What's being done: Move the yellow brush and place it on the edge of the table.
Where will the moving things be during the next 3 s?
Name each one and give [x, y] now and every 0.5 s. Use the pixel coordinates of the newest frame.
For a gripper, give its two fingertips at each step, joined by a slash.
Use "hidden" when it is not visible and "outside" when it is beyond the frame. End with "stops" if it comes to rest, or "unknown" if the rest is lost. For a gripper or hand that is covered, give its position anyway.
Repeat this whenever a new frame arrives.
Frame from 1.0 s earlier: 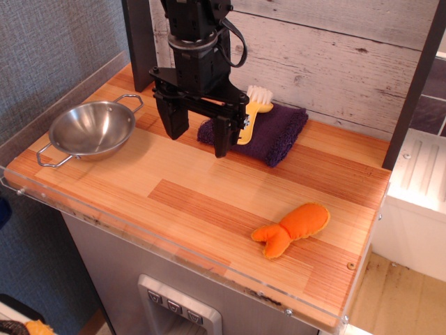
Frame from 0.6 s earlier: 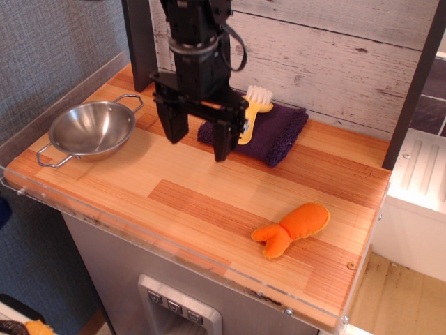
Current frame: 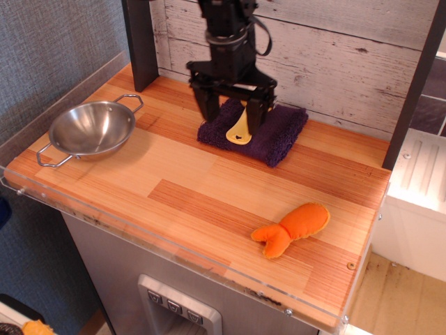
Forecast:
yellow brush: [250, 115] [251, 116] [255, 116] [235, 135] [203, 169] [190, 195] [190, 195]
purple folded cloth: [254, 128] [255, 129] [261, 131] stops
black robot gripper: [211, 121]/[254, 134] [233, 114]/[272, 124] [239, 121]/[267, 130] [220, 142]/[243, 151] [189, 177]/[211, 187] [173, 190]/[202, 204] [159, 163]/[203, 186]

